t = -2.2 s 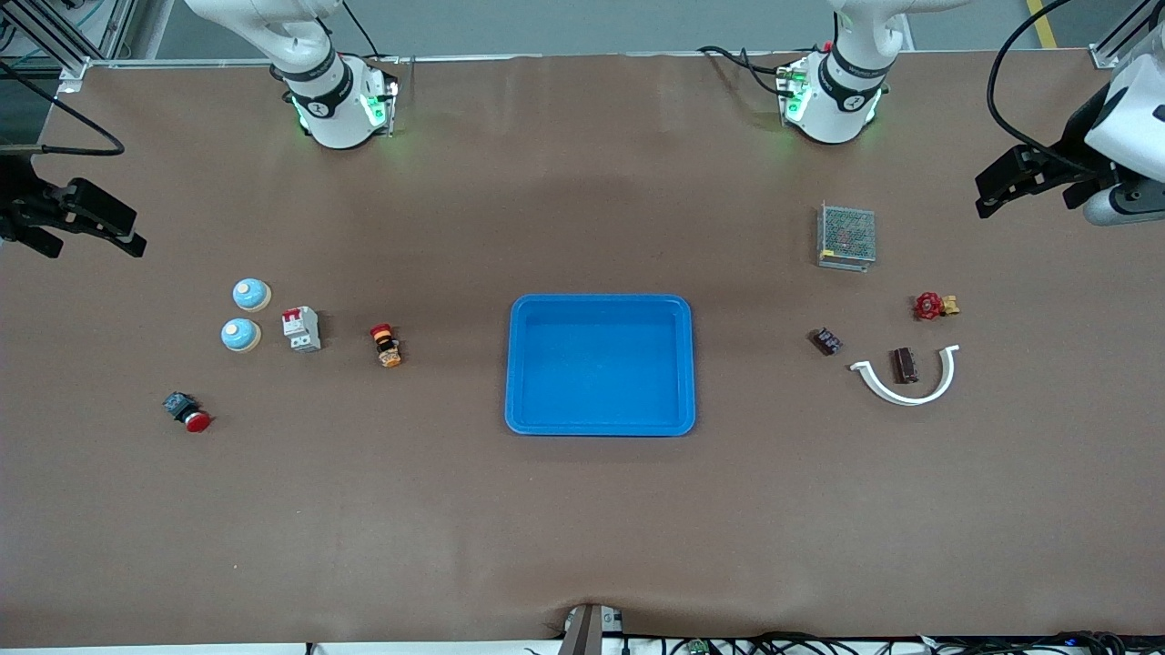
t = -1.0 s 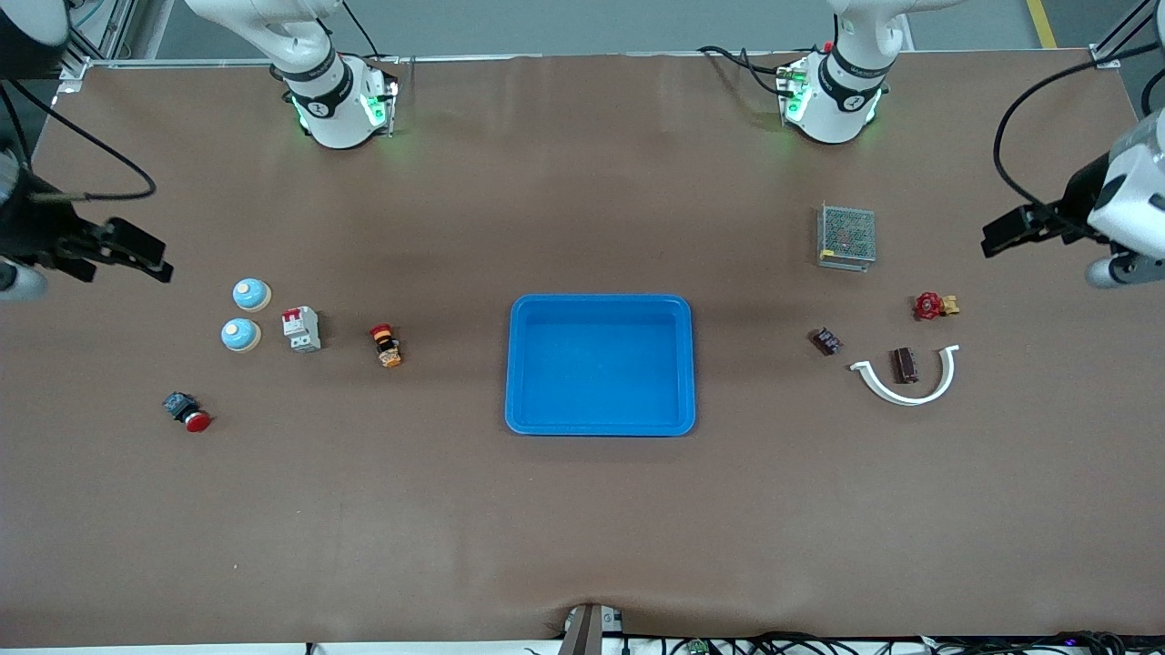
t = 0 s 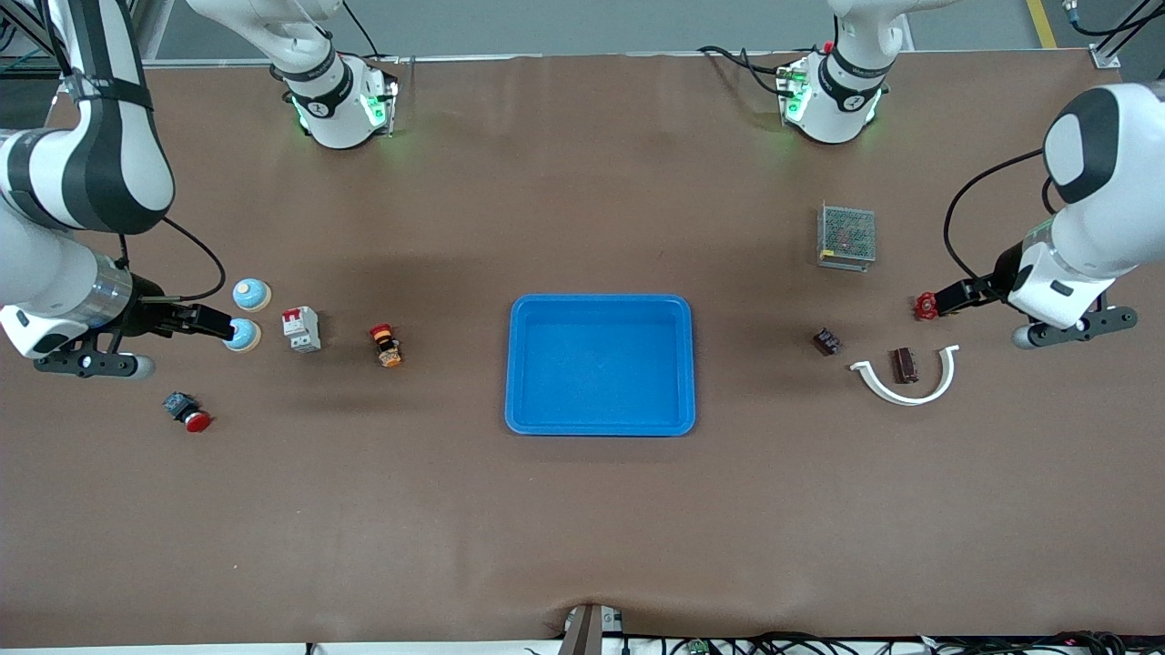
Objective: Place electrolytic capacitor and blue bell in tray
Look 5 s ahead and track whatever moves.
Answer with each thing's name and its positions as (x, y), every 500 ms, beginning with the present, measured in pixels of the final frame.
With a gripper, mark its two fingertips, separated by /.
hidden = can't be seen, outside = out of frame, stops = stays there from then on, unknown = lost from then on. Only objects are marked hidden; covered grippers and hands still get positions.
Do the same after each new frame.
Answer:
blue bell: (240, 335) (240, 335) (240, 335) (240, 335) (240, 335) (240, 335) (240, 335) (240, 335) (240, 335) (255, 333) (288, 329)
dark brown electrolytic capacitor: (905, 364) (905, 364) (905, 364) (905, 364) (905, 364) (905, 364) (905, 364) (903, 362) (873, 357) (809, 353) (746, 353)
robot's left gripper: (941, 310)/(999, 298) (934, 340)/(984, 326) (913, 361)/(960, 348) (904, 363)/(941, 352) (892, 366)/(925, 356) (891, 365)/(919, 356) (892, 362)/(909, 357) (893, 359)/(909, 354) (863, 352)/(880, 347) (783, 344)/(799, 337) (692, 340)/(706, 330)
robot's right gripper: (173, 331)/(229, 334) (201, 331)/(252, 334) (209, 324)/(256, 324) (178, 325)/(226, 324) (196, 331)/(241, 330) (214, 334)/(259, 334) (220, 338)/(264, 339) (221, 339)/(265, 340) (226, 341)/(258, 341) (228, 341)/(260, 340) (219, 332)/(255, 330)

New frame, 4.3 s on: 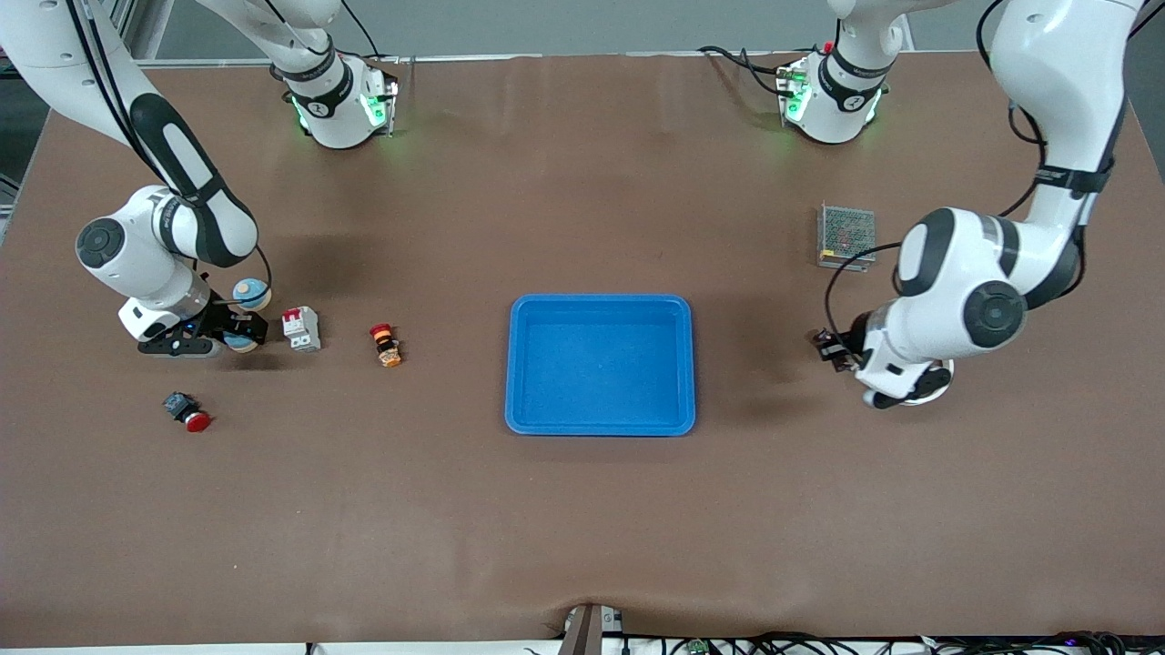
blue bell: (240, 335) (273, 331) (306, 327) (339, 324) (403, 326) (473, 329) (526, 329) (550, 340) (561, 335) stops
dark brown electrolytic capacitor: (837, 353) (774, 353) (711, 353) (648, 353) stops
robot's left gripper: (822, 348)/(838, 342) (730, 342)/(745, 333) (664, 344)/(677, 334) (644, 350)/(657, 339) (639, 345)/(651, 334) (634, 367)/(667, 337) (681, 379)/(718, 343) (781, 386)/(816, 348) (804, 374)/(832, 339) (805, 359)/(830, 328) (814, 352)/(832, 329)
robot's right gripper: (228, 340)/(260, 340) (219, 337)/(253, 334) (240, 330)/(278, 332) (323, 325)/(358, 333) (391, 326)/(426, 335) (463, 337)/(497, 347) (508, 327)/(540, 337) (530, 336)/(561, 347) (542, 330)/(573, 340) stops

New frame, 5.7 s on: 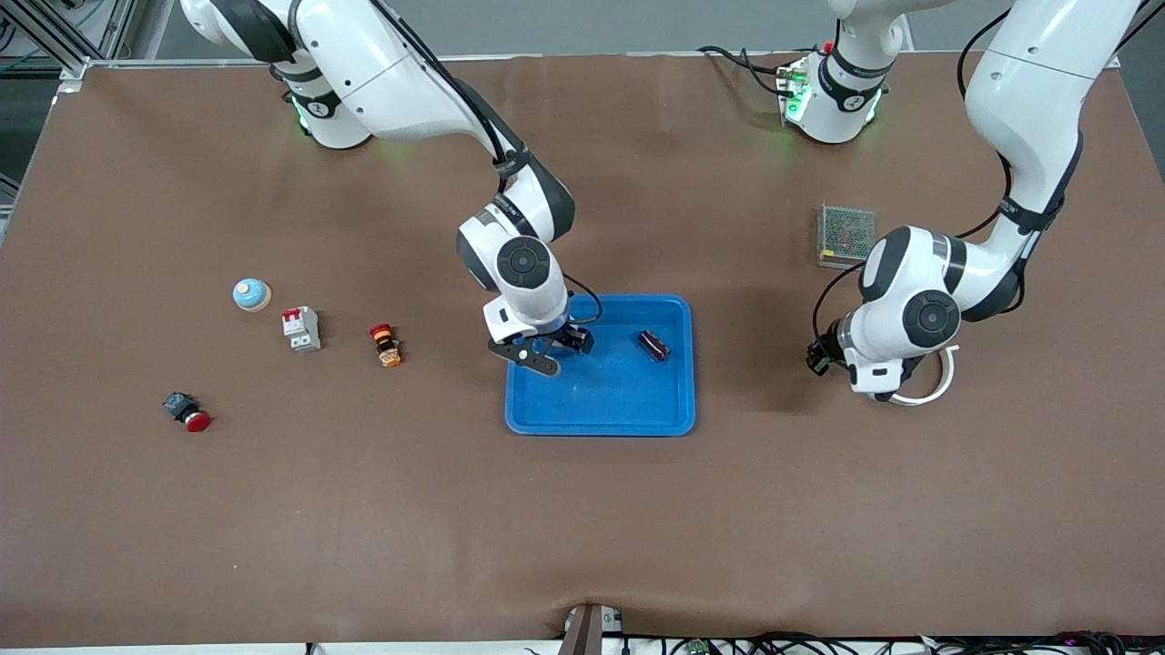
small black electrolytic capacitor: (825, 349) (776, 371) (704, 391) (657, 392) stops
robot's left gripper: (812, 354)/(822, 342) (762, 372)/(770, 357) (688, 390)/(694, 374) (646, 392)/(652, 376) (645, 395)/(651, 377) (644, 417)/(657, 371) (679, 417)/(697, 367) (742, 393)/(777, 347) (873, 370)/(927, 334) (957, 339)/(1024, 313) (975, 289)/(1052, 273)
robot's right gripper: (535, 332)/(577, 348) (513, 331)/(559, 349) (435, 359)/(486, 374) (341, 380)/(392, 393) (307, 371)/(357, 382) (272, 356)/(322, 362) (239, 343)/(287, 346) (213, 327)/(260, 327) (220, 315)/(265, 315) (206, 306)/(251, 307) (216, 302)/(259, 303)

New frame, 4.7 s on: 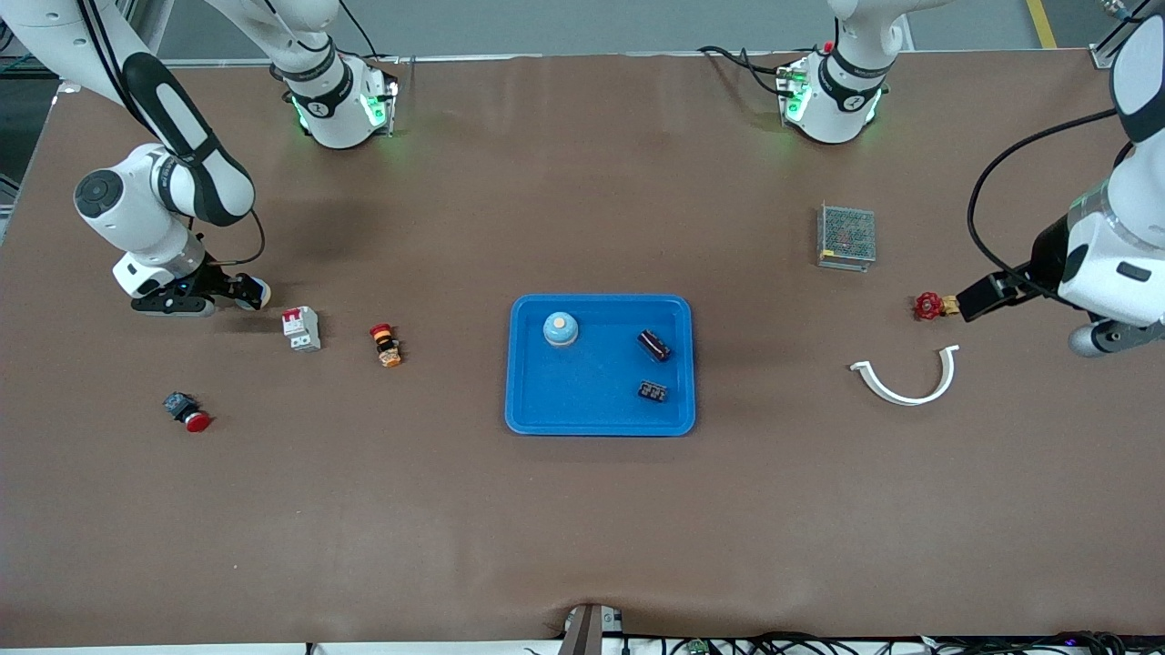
blue bell: (251, 293) (251, 293) (251, 293) (252, 293) (254, 293) (256, 293) (261, 296) (251, 307) (306, 316) (416, 330) (502, 346)
robot's left gripper: (967, 315)/(1038, 293) (983, 269)/(1064, 257) (990, 222)/(1068, 214) (991, 208)/(1070, 200) (989, 208)/(1067, 200) stops
robot's right gripper: (211, 305)/(255, 305) (218, 301)/(261, 301) (231, 299)/(274, 300) (234, 299)/(276, 300) (235, 300)/(271, 299) (240, 302)/(270, 299) (258, 303)/(287, 299) (233, 315)/(263, 309) (288, 329)/(322, 327) (400, 336)/(434, 345) (491, 347)/(521, 361)

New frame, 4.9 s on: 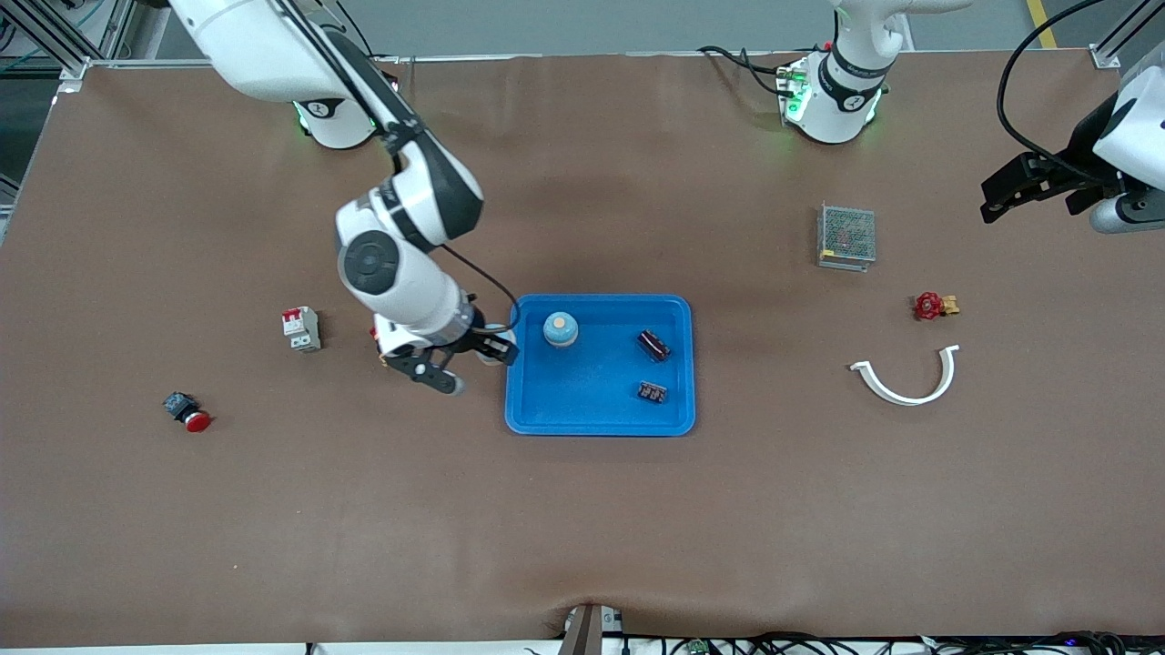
blue bell: (493, 344) (544, 357) (550, 362) (556, 368) stops
robot's right gripper: (478, 345)/(509, 359) (530, 351)/(559, 368) (540, 364)/(567, 381) (546, 368)/(572, 385) (548, 367)/(573, 385) (545, 369)/(571, 387) (535, 368)/(572, 393) (506, 369)/(547, 394) (450, 392)/(501, 400) (347, 420)/(400, 403) (249, 416)/(301, 399)

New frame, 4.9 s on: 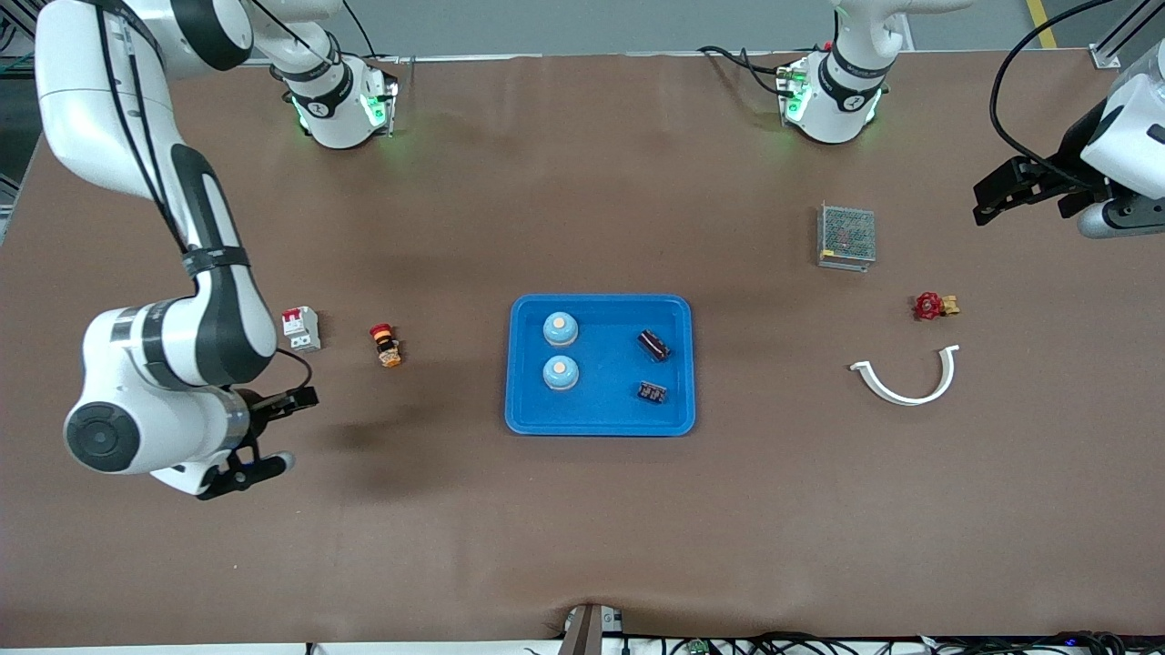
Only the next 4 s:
robot's right gripper: (259, 418)/(311, 400) (208, 408)/(259, 397) (167, 406)/(221, 398) (63, 367)/(133, 360) (36, 290)/(112, 289) (42, 217)/(121, 216) (47, 208)/(126, 208) (42, 228)/(122, 228) (47, 238)/(126, 238)

